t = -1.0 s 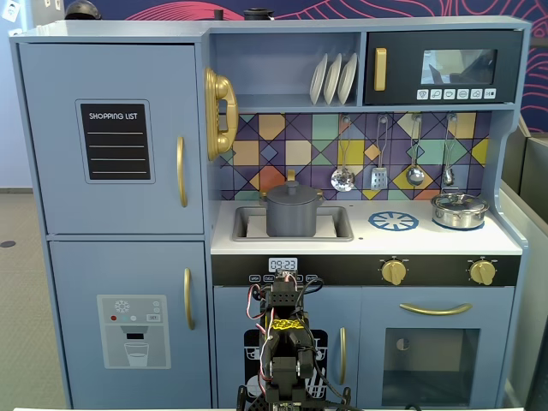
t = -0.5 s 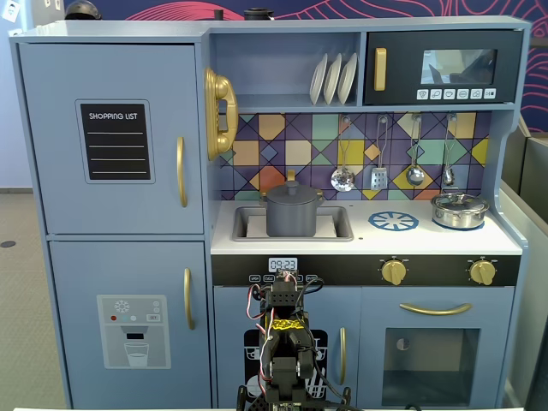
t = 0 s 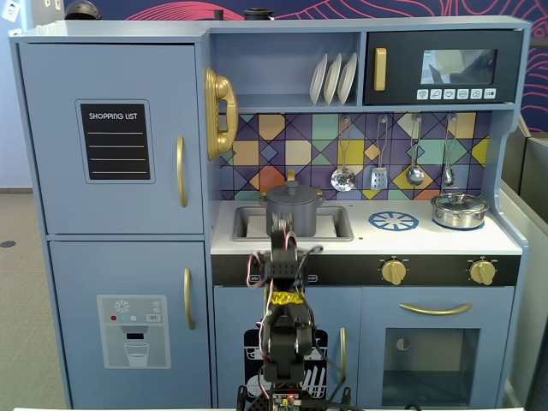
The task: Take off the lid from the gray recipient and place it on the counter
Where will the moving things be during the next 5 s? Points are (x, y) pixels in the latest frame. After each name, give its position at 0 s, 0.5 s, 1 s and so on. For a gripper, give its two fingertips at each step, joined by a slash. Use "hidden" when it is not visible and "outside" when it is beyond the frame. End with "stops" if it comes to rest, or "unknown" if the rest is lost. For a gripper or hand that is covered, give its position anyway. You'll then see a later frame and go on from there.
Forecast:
gray pot lid: (292, 193) (292, 193) (292, 193) (292, 193) (292, 192) (292, 192) (292, 191) (307, 172) (378, 187) (387, 214) (384, 225)
black robot gripper: (277, 245)/(287, 245) (271, 197)/(291, 195) (274, 183)/(296, 182) (277, 185)/(297, 184) (280, 185)/(298, 184) (283, 184)/(297, 183) (286, 182)/(297, 182) (300, 165)/(311, 166) (372, 179)/(383, 182) (382, 205)/(393, 208) (378, 216)/(390, 219)

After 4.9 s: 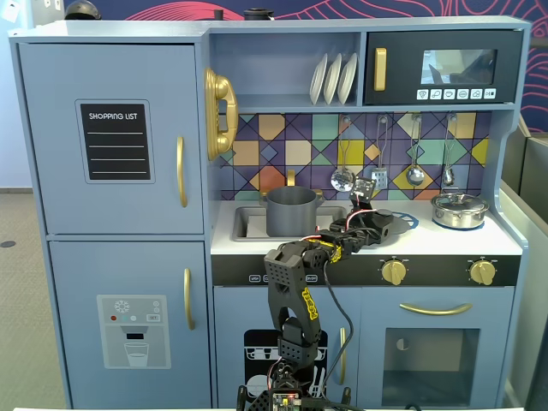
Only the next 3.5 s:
black robot gripper: (378, 215)/(390, 218) (378, 222)/(390, 225) (373, 219)/(390, 225) (375, 220)/(399, 228) (369, 205)/(391, 211) (327, 205)/(347, 209) (283, 261)/(295, 261) (282, 295)/(289, 295)

